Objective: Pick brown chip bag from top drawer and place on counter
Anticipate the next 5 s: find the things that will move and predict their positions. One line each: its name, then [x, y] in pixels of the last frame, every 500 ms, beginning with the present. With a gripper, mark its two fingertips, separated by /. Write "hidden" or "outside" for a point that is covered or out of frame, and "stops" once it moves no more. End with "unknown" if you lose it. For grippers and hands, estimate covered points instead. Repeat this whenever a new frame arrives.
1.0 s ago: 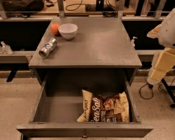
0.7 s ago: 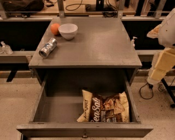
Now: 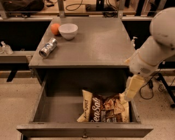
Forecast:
brown chip bag: [105, 110] [105, 110] [105, 110] [103, 109] [105, 100] [110, 86] [114, 71] [115, 52] [117, 33] [110, 31] [104, 39]
gripper: [126, 100]/[124, 62] [118, 108]/[116, 77] [110, 116]/[108, 91] [106, 108]/[105, 95] [106, 92]/[106, 89] [111, 78]/[111, 74] [115, 61]/[115, 56] [117, 40]/[117, 35] [118, 19]/[119, 14] [111, 18]/[112, 14] [104, 27]/[105, 24]

